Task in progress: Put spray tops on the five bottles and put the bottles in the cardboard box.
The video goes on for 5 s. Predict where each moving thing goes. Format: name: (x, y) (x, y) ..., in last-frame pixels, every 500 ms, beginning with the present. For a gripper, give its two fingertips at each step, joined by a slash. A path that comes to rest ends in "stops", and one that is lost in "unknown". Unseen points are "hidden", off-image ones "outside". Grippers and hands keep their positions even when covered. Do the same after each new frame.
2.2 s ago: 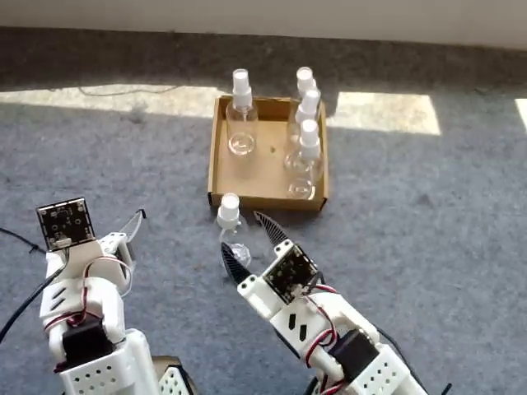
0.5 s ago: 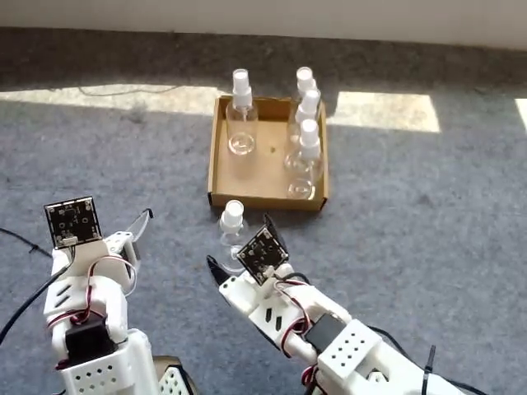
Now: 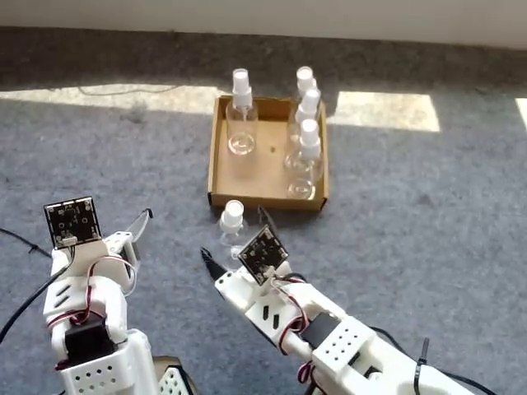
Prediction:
clear spray bottle with white top: (235, 238) (235, 238) (235, 238) (228, 239) (214, 212) (217, 159) (229, 129) (231, 139) (233, 149) (234, 155) (236, 155)
right gripper: (202, 248)/(259, 207) (198, 244)/(256, 203) (195, 240)/(252, 202) (197, 239)/(235, 211) (190, 213)/(219, 192) (192, 156)/(222, 136) (202, 119)/(231, 102) (206, 130)/(236, 115) (210, 141)/(240, 127) (213, 148)/(245, 134) (214, 147)/(250, 133)

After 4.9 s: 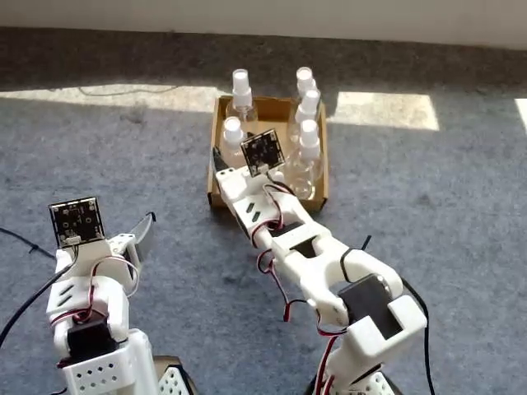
left gripper: (83, 221)/(153, 213) (83, 221)/(153, 213) (83, 221)/(153, 213) (84, 221)/(154, 214) (87, 221)/(155, 213) (93, 225)/(159, 220) (106, 250)/(159, 258) (114, 264)/(133, 267) (126, 264)/(142, 269) (145, 263)/(159, 270) (146, 263)/(160, 270)
right gripper: (214, 147)/(248, 132) (216, 147)/(259, 134) (217, 146)/(265, 134) (221, 119)/(283, 105) (239, 110)/(304, 94) (302, 189)/(319, 184) (328, 234)/(337, 235) (335, 260)/(345, 261) (356, 263)/(365, 265) (368, 265)/(377, 267) (368, 265)/(377, 267)

